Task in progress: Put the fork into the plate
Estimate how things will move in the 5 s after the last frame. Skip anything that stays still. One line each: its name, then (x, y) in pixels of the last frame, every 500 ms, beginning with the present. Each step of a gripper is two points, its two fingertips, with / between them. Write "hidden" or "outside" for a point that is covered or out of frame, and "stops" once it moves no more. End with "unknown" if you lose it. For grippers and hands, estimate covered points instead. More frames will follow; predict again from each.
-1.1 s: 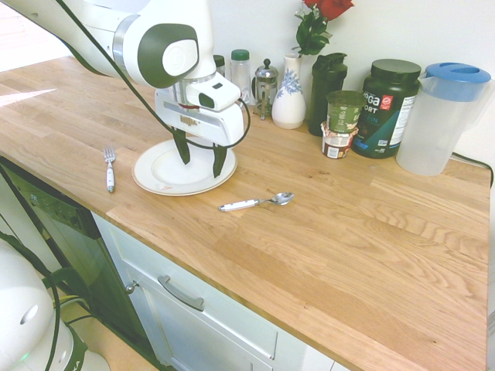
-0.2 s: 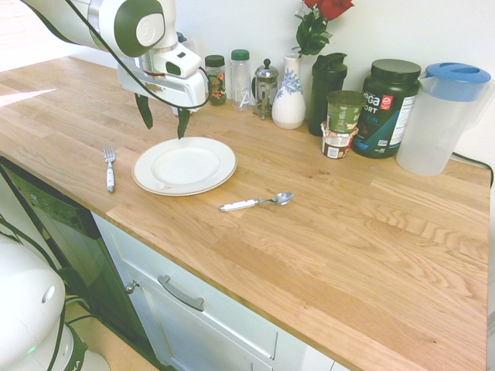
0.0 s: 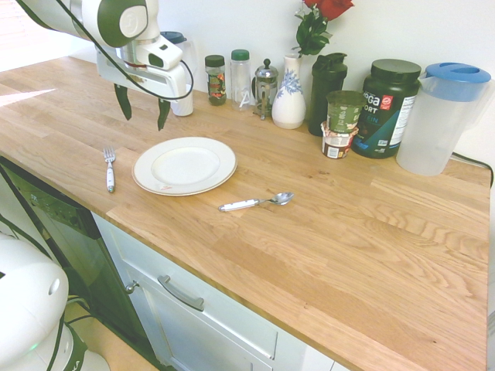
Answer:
white-handled fork: (110, 169) (110, 169) (110, 169) (110, 169) (110, 169) (110, 169) (115, 169) (117, 159) (145, 144) (168, 151) (176, 161)
gripper: (158, 125)/(129, 116) (119, 123)/(85, 115) (102, 152)/(64, 145) (109, 165)/(73, 162) (122, 173)/(87, 172) (123, 175)/(99, 175) (115, 177)/(108, 177) (115, 170)/(114, 170) (140, 149)/(139, 149) (166, 159)/(165, 159) (173, 167)/(172, 167)

